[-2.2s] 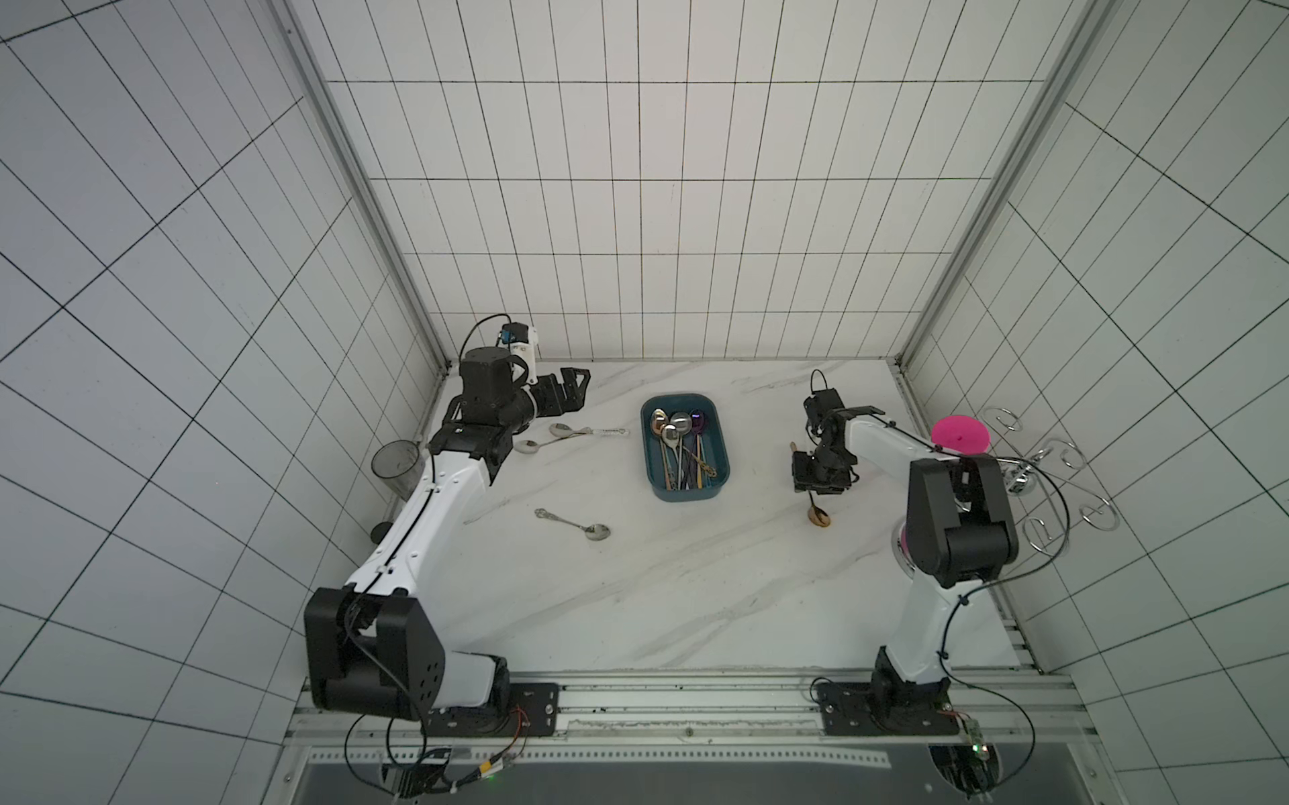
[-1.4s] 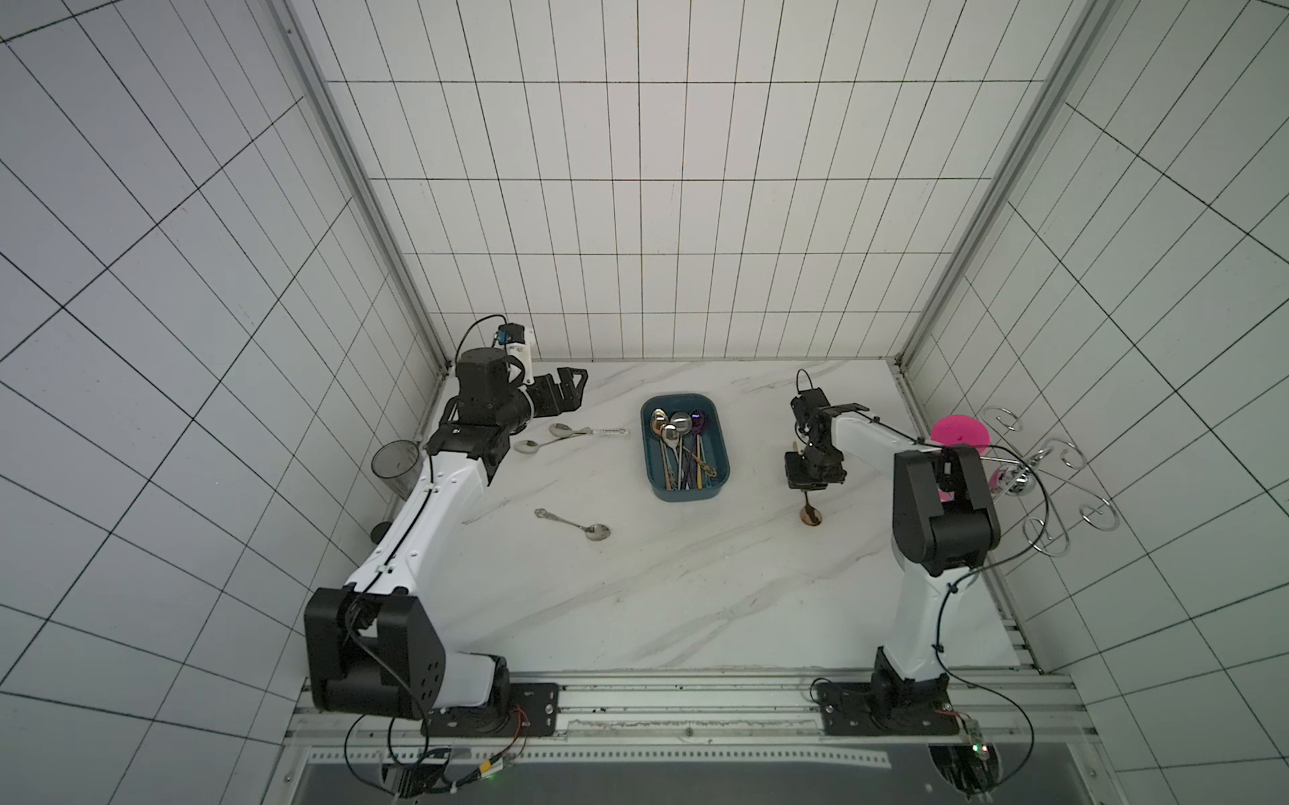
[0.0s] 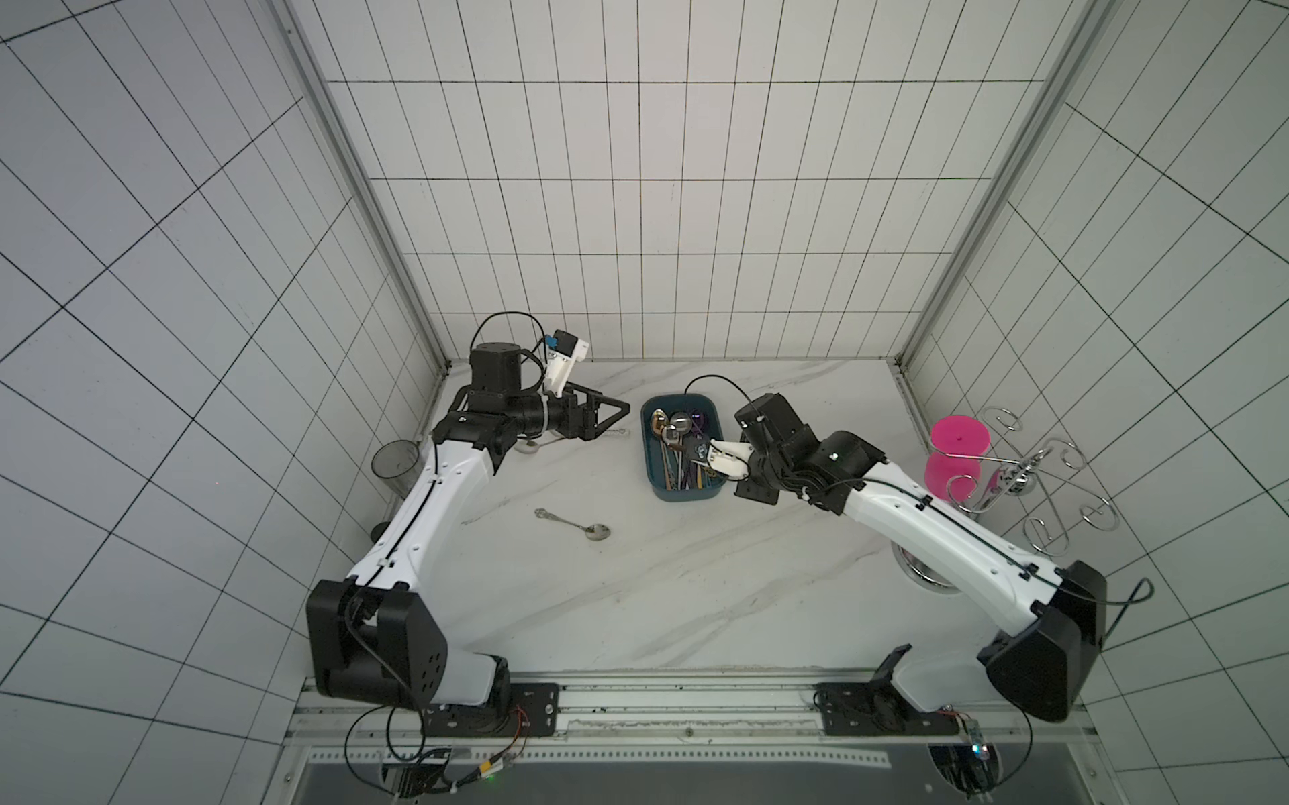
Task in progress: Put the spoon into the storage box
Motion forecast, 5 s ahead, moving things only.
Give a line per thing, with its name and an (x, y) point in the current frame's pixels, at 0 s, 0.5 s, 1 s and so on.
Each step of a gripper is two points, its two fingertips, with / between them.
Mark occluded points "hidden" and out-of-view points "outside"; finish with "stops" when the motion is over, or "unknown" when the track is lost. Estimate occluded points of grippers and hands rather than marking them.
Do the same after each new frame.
copper spoon: (709, 465) (684, 487) (681, 500) (680, 498) (677, 475) (673, 441) (665, 441) (663, 445) (663, 445) (663, 445) hidden
robot's left gripper: (603, 397)/(628, 408) (661, 457)/(677, 471) (685, 495)/(697, 507) (693, 507)/(693, 508) (700, 482)/(701, 483) (672, 474)/(673, 474) (670, 466)/(671, 465) (668, 460)/(690, 446) (649, 413)/(681, 407) (561, 380)/(606, 372) (492, 383)/(536, 366)
robot's right gripper: (737, 464)/(737, 463) (726, 478)/(726, 476) (726, 481)/(726, 479) (726, 481)/(726, 479) (740, 491)/(745, 449) (778, 462)/(828, 421) (790, 451)/(849, 426) (787, 455)/(845, 431) (740, 471)/(787, 459) (661, 488)/(698, 481) (605, 517)/(636, 510)

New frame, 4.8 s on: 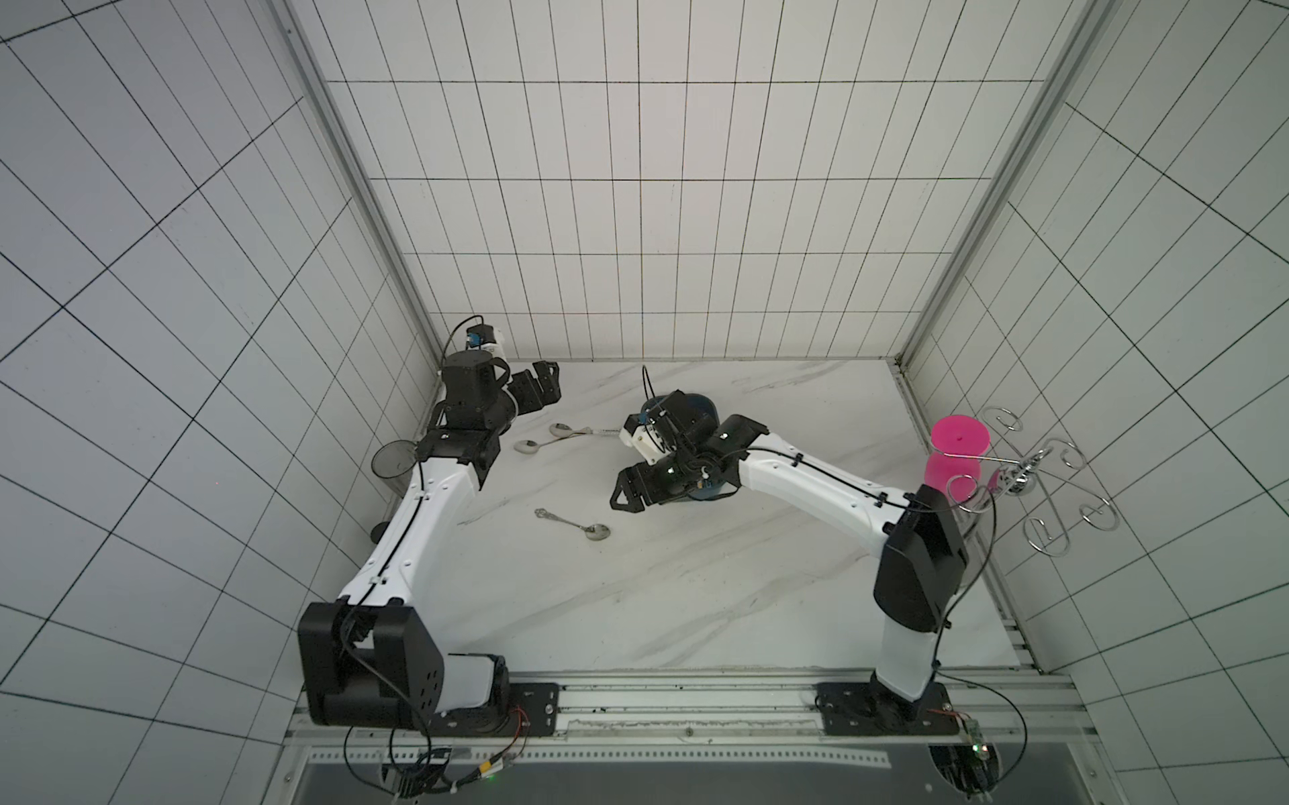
ornate silver spoon: (576, 525) (576, 525) (576, 525) (576, 525) (573, 522) (584, 502) (613, 494) (650, 495) (682, 491) (699, 481) (705, 475)
robot's left gripper: (510, 380)/(556, 367) (479, 388)/(522, 368) (477, 388)/(519, 367) (477, 388)/(519, 366) (478, 388)/(520, 367) (492, 381)/(534, 370) (525, 361)/(560, 372) (594, 407)/(619, 438) (653, 461)/(665, 500) (673, 483)/(681, 511) (679, 496)/(679, 497)
robot's right gripper: (613, 503)/(644, 495) (599, 527)/(626, 523) (596, 533)/(620, 532) (596, 539)/(612, 540) (604, 536)/(606, 537) (614, 516)/(615, 516) (659, 504)/(660, 503) (707, 499)/(708, 497) (727, 486)/(728, 484) (740, 481)/(741, 479) (741, 478)/(742, 476)

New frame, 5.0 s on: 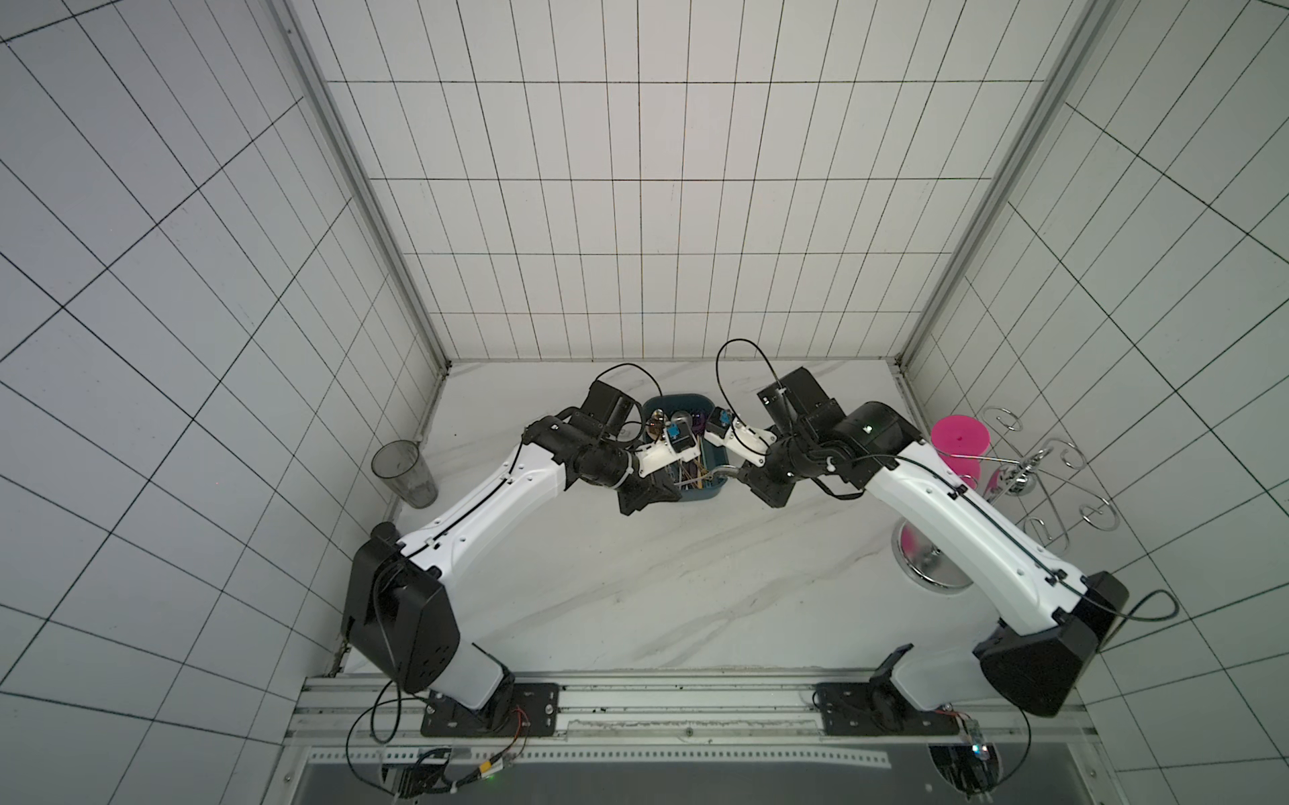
ornate silver spoon: (705, 475) (696, 452) (664, 421) (671, 437) stops
robot's left gripper: (679, 496)/(679, 497) (685, 467)/(686, 468) (669, 446)/(669, 446) (684, 457)/(685, 457) (673, 447)/(693, 434) (615, 412)/(636, 394) (543, 407)/(570, 383) (528, 398)/(558, 385) (540, 423)/(564, 412) (549, 432)/(564, 425) (555, 433)/(564, 428)
robot's right gripper: (741, 478)/(742, 476) (752, 477)/(772, 451) (788, 461)/(840, 436) (807, 462)/(864, 446) stops

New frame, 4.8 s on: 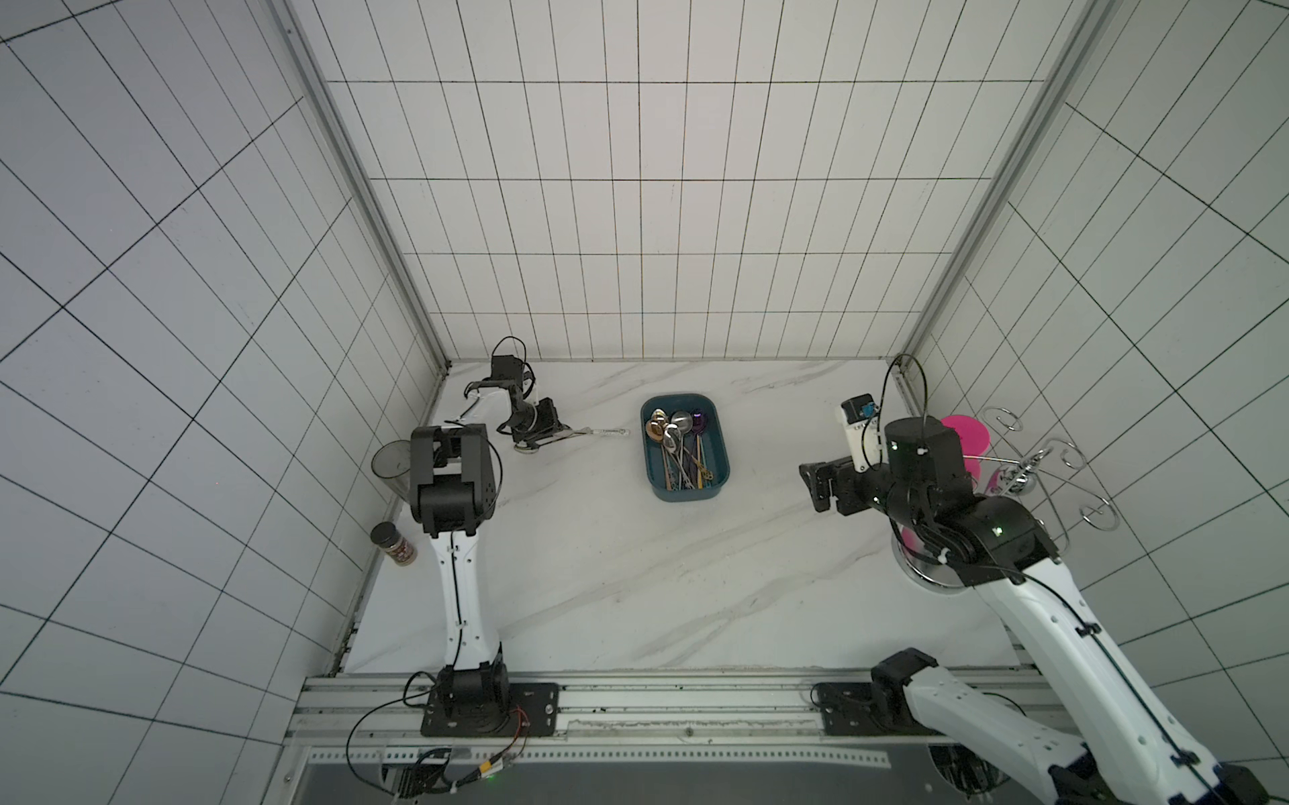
white-handled spoon: (582, 431) (584, 432) (586, 433) (591, 436) (599, 437) (621, 438) (648, 442) (654, 442) (671, 431) (684, 430) (691, 437)
robot's left gripper: (554, 433)/(563, 429) (558, 432)/(564, 429) (562, 428)/(562, 428) (563, 429)/(563, 429) (563, 437)/(563, 437) (593, 421)/(594, 421) (616, 421)/(617, 421) (623, 421)/(623, 421) (607, 425)/(631, 425) (548, 422)/(584, 416) (500, 431)/(536, 411)
robot's right gripper: (802, 468)/(858, 452) (802, 469)/(858, 453) (802, 469)/(858, 452) (785, 469)/(833, 452) (701, 463)/(737, 439) (657, 462)/(690, 437) (658, 465)/(679, 450) (663, 466)/(669, 461) (675, 456)/(679, 454) (687, 442)/(692, 442) (690, 452)/(696, 452)

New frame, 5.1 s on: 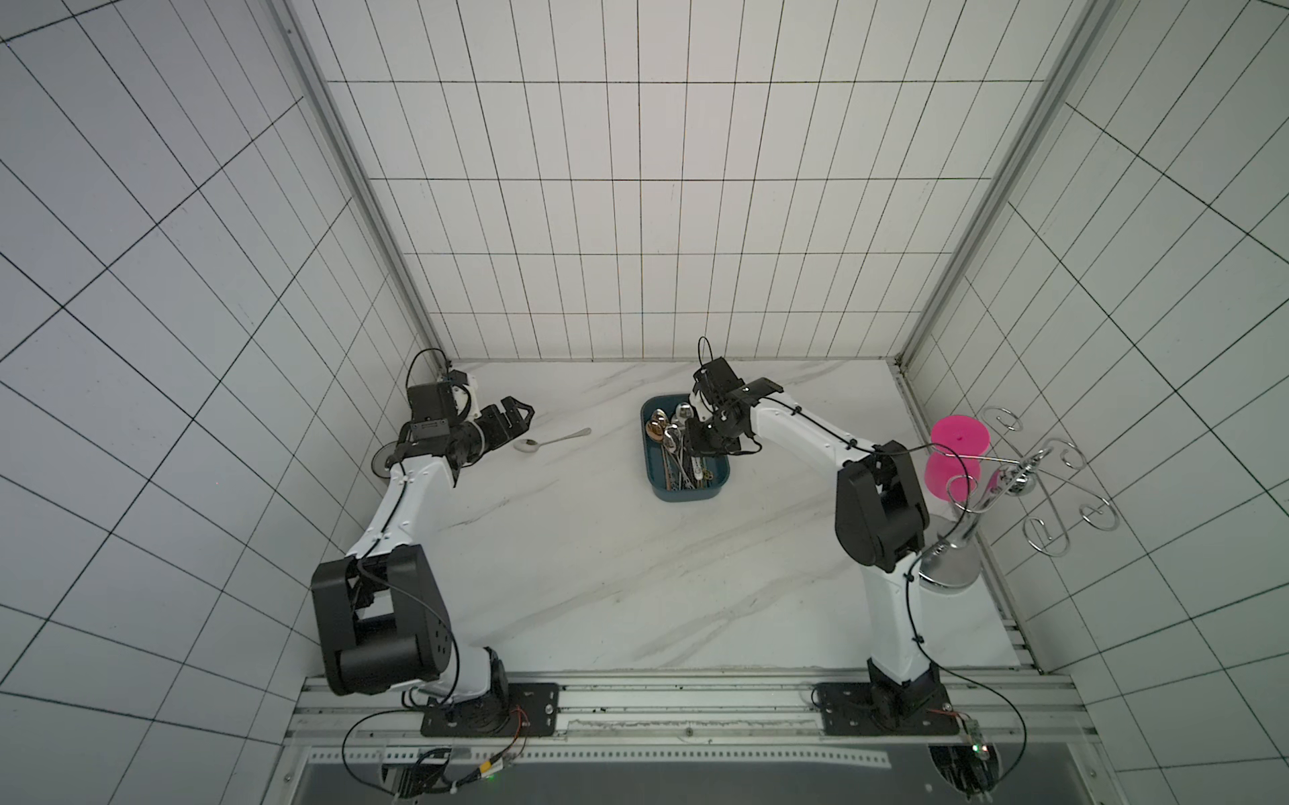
plain silver spoon: (548, 441) (548, 441) (548, 441) (548, 441) (549, 440) (554, 439) (562, 435) (614, 409) (667, 443) (671, 453) (672, 456)
robot's left gripper: (497, 432)/(532, 411) (489, 447)/(522, 421) (493, 454)/(517, 430) (505, 455)/(522, 436) (517, 454)/(530, 439) (529, 450)/(533, 446) (538, 441)/(539, 441) (582, 403)/(582, 403) (635, 413)/(635, 413) (647, 422)/(647, 422) (655, 423)/(655, 424)
robot's right gripper: (688, 452)/(698, 452) (693, 437)/(714, 437) (732, 437)/(767, 433) (781, 436)/(835, 432) (792, 438)/(848, 435) (793, 437)/(849, 434) (784, 441)/(837, 436) (736, 455)/(777, 430) (702, 461)/(726, 445) (684, 470)/(696, 464) (680, 471)/(681, 471)

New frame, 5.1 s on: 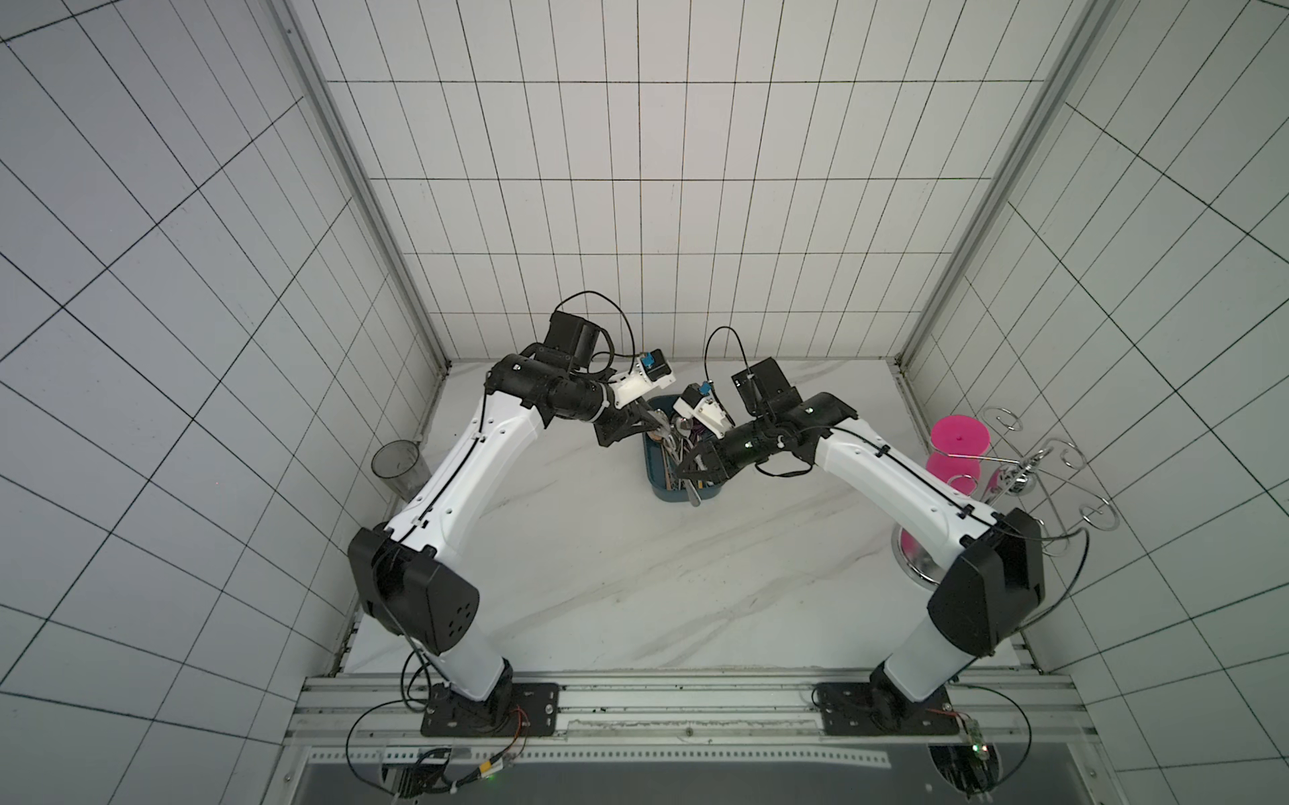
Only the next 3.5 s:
plain silver spoon: (673, 457) (687, 435) (689, 447) stops
robot's left gripper: (653, 415)/(657, 427) (573, 373)/(610, 398) (520, 408)/(567, 414) (497, 422)/(546, 418) (495, 446)/(542, 441) (488, 460)/(534, 453) stops
robot's right gripper: (679, 472)/(679, 471) (690, 455)/(691, 455) (684, 448)/(694, 450) (706, 423)/(730, 422) (755, 434)/(801, 422) (808, 460)/(860, 453) (834, 470)/(888, 472) (833, 469)/(886, 472)

